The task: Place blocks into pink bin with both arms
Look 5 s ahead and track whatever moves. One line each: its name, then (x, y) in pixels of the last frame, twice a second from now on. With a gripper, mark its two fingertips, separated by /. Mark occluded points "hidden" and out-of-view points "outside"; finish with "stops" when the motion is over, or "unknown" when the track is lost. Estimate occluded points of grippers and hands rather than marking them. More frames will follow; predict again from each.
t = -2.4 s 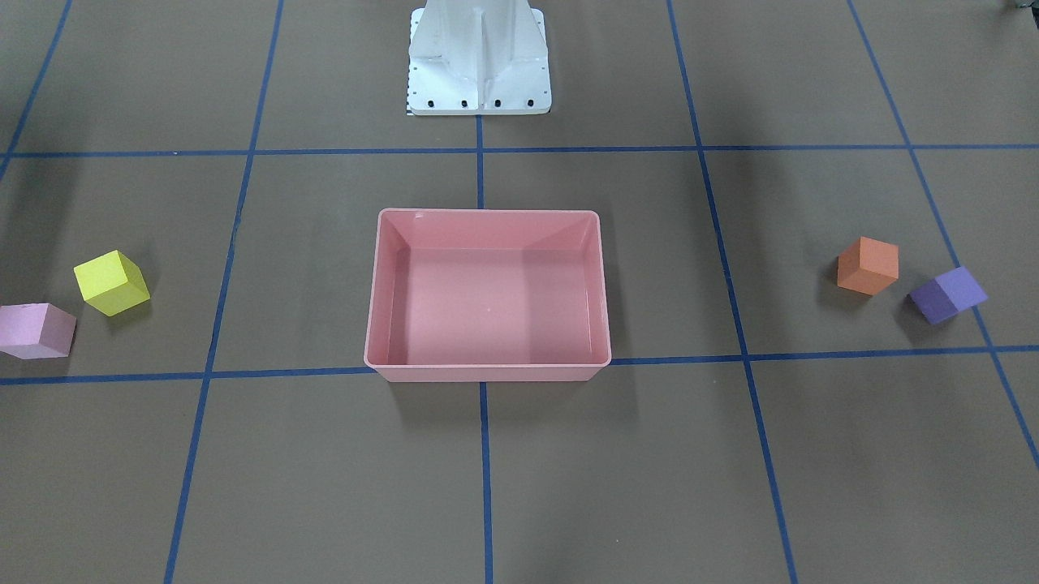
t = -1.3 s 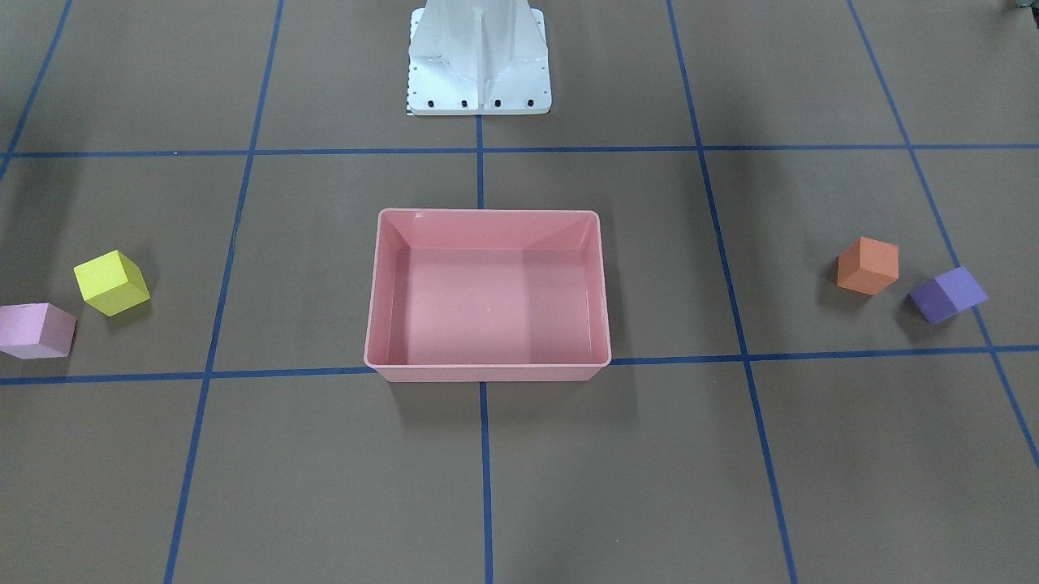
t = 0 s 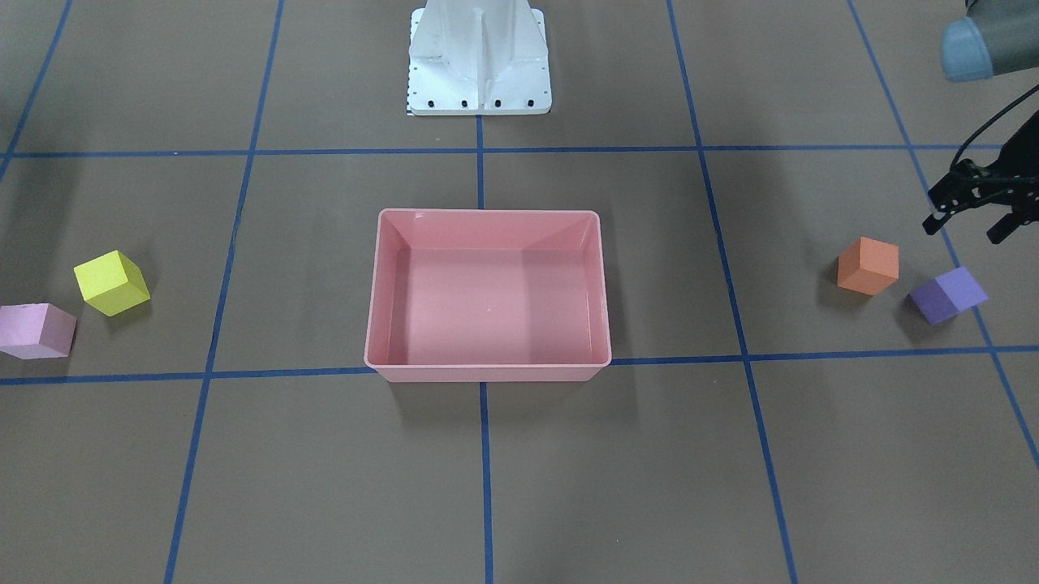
orange block: (867, 266) (867, 266) (867, 266) (867, 266) (865, 262) (862, 258) (769, 240) (670, 222) (570, 203) (532, 220) (506, 245)
robot's left gripper: (988, 241)/(927, 233) (949, 270)/(891, 262) (926, 276)/(870, 267) (911, 277)/(855, 268) (892, 276)/(839, 268) (875, 267)/(840, 261) (885, 235)/(849, 229) (793, 208)/(754, 206) (587, 205)/(546, 206) (517, 224)/(478, 225) (494, 247)/(438, 252)
robot's right gripper: outside outside outside outside outside outside outside outside (49, 285)/outside (107, 287)/(38, 303) (127, 290)/(59, 308)

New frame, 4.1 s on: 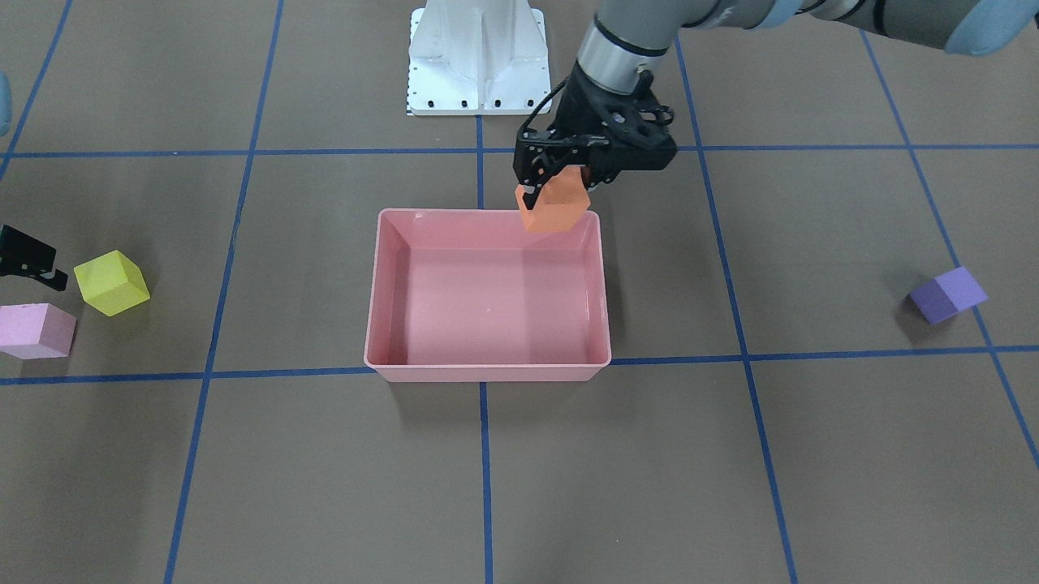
orange block: (554, 200) (528, 224) (502, 249) (476, 273) (474, 276) (474, 276) (474, 276) (474, 276) (474, 276) (474, 276) hidden
yellow block: (112, 282) (112, 282) (112, 282) (112, 282) (113, 282) (114, 282) (115, 282) (99, 286) (191, 277) (335, 263) (419, 276)
robot's left gripper: (568, 207)/(527, 209) (510, 228)/(471, 230) (495, 248)/(434, 253) (495, 252)/(434, 259) (496, 255)/(434, 262) (493, 256)/(432, 262) (491, 255)/(428, 259) (574, 285)/(508, 286) (798, 305)/(730, 298) (991, 306)/(917, 294) outside/(1001, 288)
robot's right gripper: (61, 284)/outside (112, 288)/(43, 304) (127, 289)/(59, 309) (128, 282)/(63, 305) (133, 273)/(71, 295) (135, 267)/(75, 287) (135, 270)/(94, 285) (113, 267)/(71, 284) (196, 270)/(153, 282) (358, 250)/(315, 256) (453, 248)/(410, 255)

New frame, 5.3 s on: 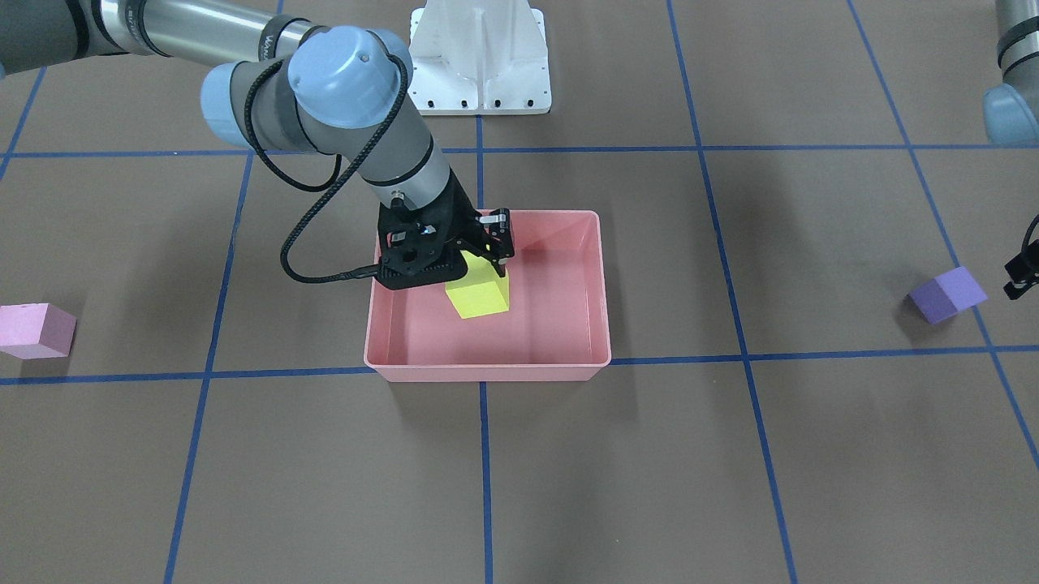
yellow block: (477, 286) (510, 306) (498, 323) (489, 333) stops
purple block: (946, 295) (946, 295) (946, 295) (946, 295) (946, 295) (946, 295) (937, 290) (927, 284) (866, 273) (728, 252) (590, 232)
robot's left gripper: outside/(1011, 294) outside/(1011, 298) (1013, 292)/(965, 306) (994, 287)/(946, 300) (981, 284)/(935, 297) (968, 290)/(935, 299) (964, 293)/(936, 301) (959, 287)/(928, 298) (897, 255)/(861, 270) (703, 222)/(667, 239) (599, 218)/(563, 236)
robot's right gripper: (497, 272)/(454, 279) (534, 278)/(484, 286) (558, 268)/(493, 277) (552, 265)/(482, 274) (467, 283)/(390, 292) (280, 328)/(200, 337) (70, 352)/outside outside outside (24, 342)/outside (56, 333)/outside

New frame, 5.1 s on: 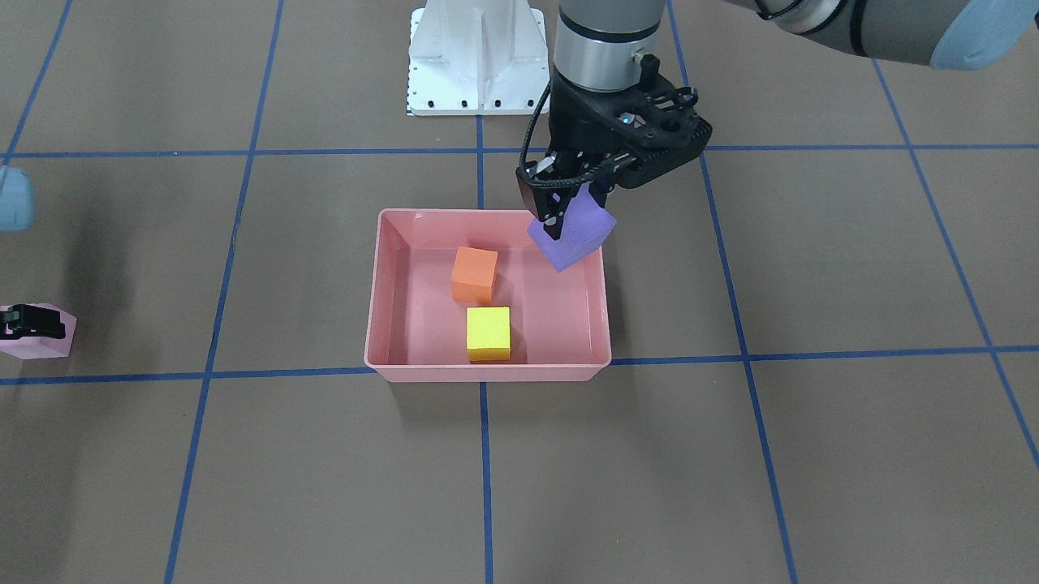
purple block: (571, 229) (553, 230) (534, 232) (516, 243) (498, 258) (473, 280) (441, 309) (417, 331) stops
light pink block: (36, 331) (37, 329) (39, 328) (38, 327) (36, 326) (34, 326) (29, 327) (21, 326) (40, 320) (114, 313) (253, 294)
robot's left gripper: (590, 218)/(554, 237) (556, 217)/(521, 236) (549, 220)/(514, 238) (542, 227)/(507, 245) (525, 237)/(490, 255) (485, 269)/(451, 287) (476, 267)/(424, 292) (475, 259)/(413, 285) (552, 259)/(484, 279) (730, 269)/(657, 277) (840, 285)/(764, 287)
robot's right gripper: (57, 332)/outside (58, 326)/outside (54, 320)/outside (48, 311)/outside (48, 311)/outside (50, 312)/outside (45, 315)/(0, 323) (22, 316)/outside (1, 309)/outside (123, 297)/(89, 305) (331, 263)/(294, 270)

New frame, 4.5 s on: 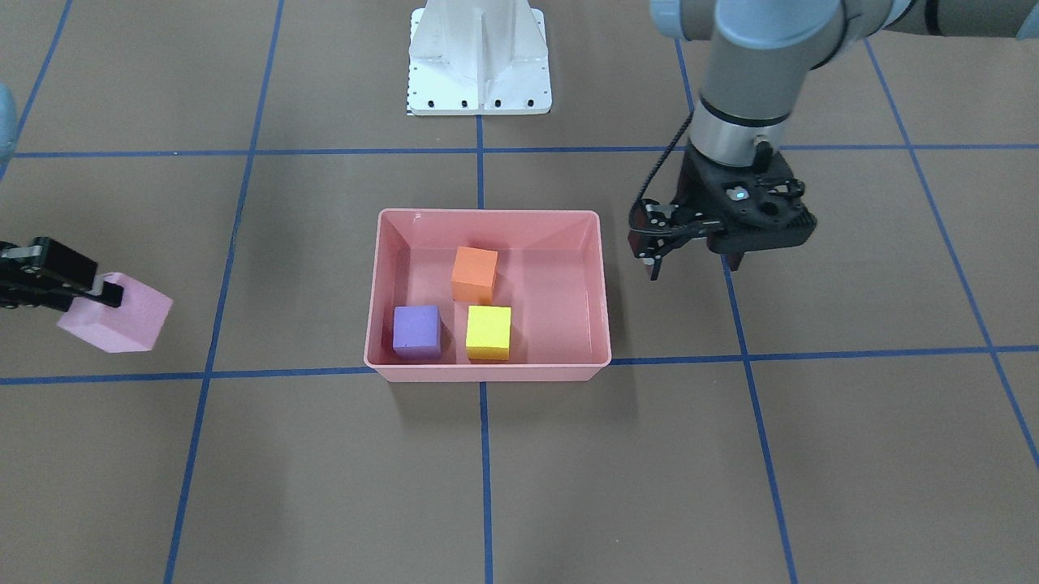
light pink block: (115, 313) (254, 294) (393, 275) (508, 261) (516, 271) (525, 281) (532, 290) stops
robot's left gripper: (731, 269)/(658, 277) (841, 285)/(765, 287) (900, 287)/(825, 282) (908, 296)/(834, 289) (963, 282)/(892, 276) (990, 266)/(924, 264) outside/(979, 235) outside/(1037, 208) outside stops
robot's right gripper: (125, 297)/(91, 305) (333, 263)/(296, 269) (478, 250)/(442, 258) (522, 246)/(486, 253) (539, 230)/(476, 239) (427, 243)/(359, 246) (173, 279)/(93, 296) outside outside outside outside

